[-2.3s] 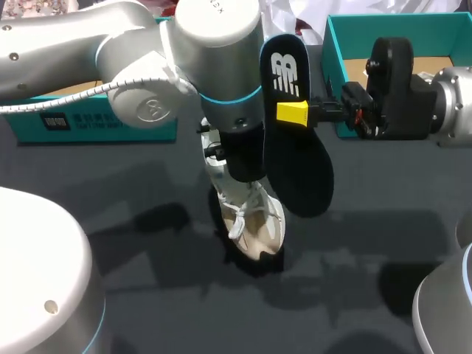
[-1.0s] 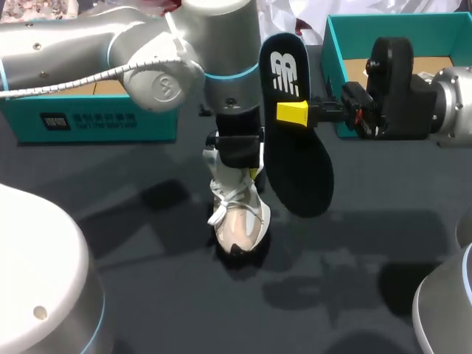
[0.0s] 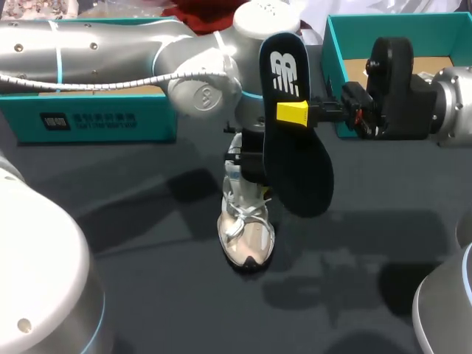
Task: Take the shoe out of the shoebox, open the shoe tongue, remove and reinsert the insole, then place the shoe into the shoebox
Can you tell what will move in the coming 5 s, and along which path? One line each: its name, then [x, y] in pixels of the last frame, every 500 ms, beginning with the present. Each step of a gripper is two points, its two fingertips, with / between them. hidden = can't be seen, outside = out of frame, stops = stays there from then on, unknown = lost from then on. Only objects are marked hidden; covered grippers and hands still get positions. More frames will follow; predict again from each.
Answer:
black and blue insole: [294, 128] [294, 128] [294, 128] [294, 128] [294, 128] [313, 100] [306, 86] [304, 83] [303, 83] [298, 85] [294, 90]
robot's left gripper: [258, 193]/[257, 193] [278, 170]/[247, 172] [268, 124]/[229, 138] [256, 111]/[222, 131] [252, 98]/[228, 123] [258, 89]/[241, 119] [258, 84]/[244, 113] [260, 77]/[250, 106] [268, 73]/[257, 103] stops
robot's right gripper: [276, 112]/[275, 110] [276, 112]/[275, 110] [276, 112]/[275, 110] [276, 112]/[275, 110] [276, 112]/[275, 110] [297, 76]/[296, 76] [290, 63]/[289, 64] [289, 54]/[288, 55] [285, 55]/[285, 57] [278, 59]/[278, 61] [279, 63]/[279, 65]

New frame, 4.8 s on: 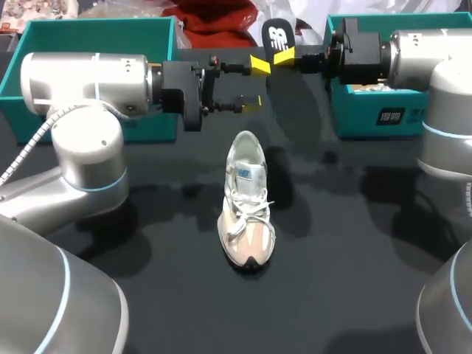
black and blue insole: [291, 89] [299, 92] [292, 88] [282, 83] [282, 88] [285, 84] [282, 90] [267, 100] [257, 95] [246, 78] [241, 64]
robot's left gripper: [268, 72]/[260, 101] [267, 72]/[260, 105] [274, 70]/[268, 104] [283, 75]/[279, 98] [285, 77]/[283, 91] [289, 83]/[288, 85] [284, 86]/[284, 88] [267, 100]/[267, 102] [261, 97]/[261, 100] [249, 78]/[249, 81] [252, 60]/[252, 62]
robot's right gripper: [274, 61]/[274, 63] [284, 67]/[284, 68] [279, 67]/[279, 68] [268, 61]/[269, 63] [269, 65]/[269, 68] [271, 66]/[271, 68] [276, 59]/[276, 80] [293, 63]/[291, 97] [297, 66]/[294, 100] stops

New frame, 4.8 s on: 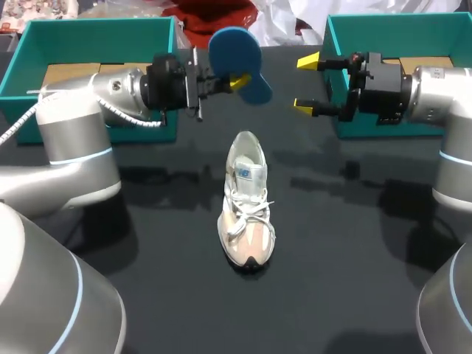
black and blue insole: [240, 65] [242, 63] [245, 60] [240, 72] [241, 89] [243, 96] stops
robot's left gripper: [250, 72]/[250, 74] [254, 57]/[255, 58] [252, 61]/[253, 62] [246, 68]/[246, 67] [245, 81]/[245, 79] [248, 87]/[248, 85] stops
robot's right gripper: [297, 66]/[295, 101] [297, 66]/[295, 101] [297, 66]/[295, 101] [297, 66]/[295, 101] [297, 66]/[295, 101] [297, 69]/[298, 102] [293, 53]/[305, 88] [264, 38]/[293, 69] [232, 38]/[274, 58] [216, 47]/[264, 56] [217, 51]/[265, 52]

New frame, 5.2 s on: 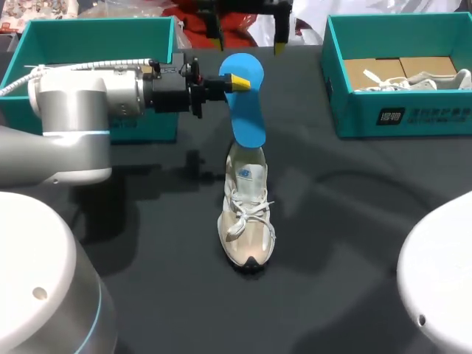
black and blue insole: [244, 98] [244, 98] [244, 98] [244, 98] [244, 98] [244, 98] [243, 95] [238, 79] [232, 60] [231, 49] [233, 43]
robot's left gripper: [249, 88]/[249, 86] [249, 88]/[249, 86] [249, 88]/[250, 86] [249, 88]/[249, 86] [249, 88]/[249, 86] [249, 88]/[249, 86] [249, 88]/[250, 86] [245, 74]/[245, 73] [240, 61]/[240, 60] [237, 53]/[237, 53] [242, 49]/[242, 50]
robot's right gripper: [224, 50]/[273, 53] [238, 51]/[286, 63] [248, 53]/[291, 73] [262, 59]/[301, 85] [276, 69]/[307, 100] [283, 75]/[304, 110] [280, 74]/[291, 112] [280, 75]/[289, 113] [280, 75]/[287, 113] stops

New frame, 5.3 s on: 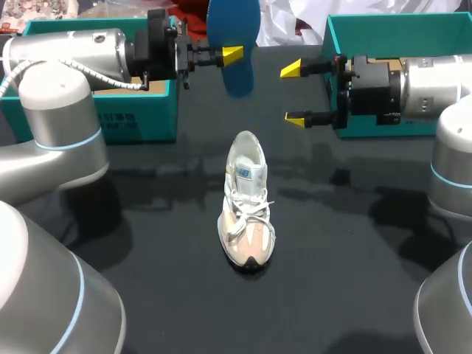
black and blue insole: [235, 38] [237, 39] [238, 53] [236, 62] [233, 64] [232, 63] [232, 67] [232, 74] [233, 77] stops
robot's left gripper: [242, 49]/[243, 51] [244, 51]/[244, 53] [244, 58]/[244, 61] [241, 62]/[241, 65] [239, 61]/[239, 63] [239, 61]/[239, 63] [238, 67]/[238, 69] [237, 74]/[237, 75] [238, 75]/[237, 77] [239, 74]/[238, 76] [240, 72]/[240, 74]
robot's right gripper: [281, 76]/[285, 114] [281, 76]/[285, 114] [280, 76]/[285, 114] [280, 76]/[285, 114] [281, 76]/[285, 114] [281, 76]/[285, 114] [280, 76]/[285, 114] [277, 78]/[282, 116] [273, 82]/[277, 118] [274, 83]/[278, 118] [268, 82]/[271, 118]

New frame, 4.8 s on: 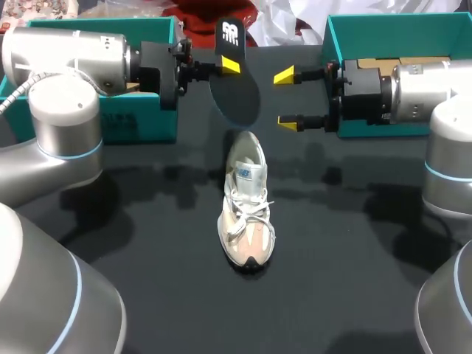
black and blue insole: [234, 75] [238, 76] [241, 77] [243, 80] [245, 82] [249, 85] [253, 87] [260, 88] [265, 92] [267, 93] [263, 97]
robot's left gripper: [238, 71]/[238, 73] [244, 73]/[244, 75] [247, 75]/[247, 77] [248, 76]/[247, 77] [250, 78]/[250, 80] [239, 74]/[236, 89] [217, 62]/[206, 98] [213, 76]/[200, 117] [207, 77]/[190, 119] [200, 88]/[189, 126] [200, 93]/[193, 128]
robot's right gripper: [274, 83]/[277, 118] [254, 82]/[258, 116] [242, 86]/[245, 105] [241, 90]/[242, 98] [240, 95]/[241, 97] [243, 97]/[243, 99] [247, 99]/[247, 101] [258, 102]/[259, 104] [258, 104]/[259, 106] [261, 106]/[261, 107] [255, 110]/[255, 112]

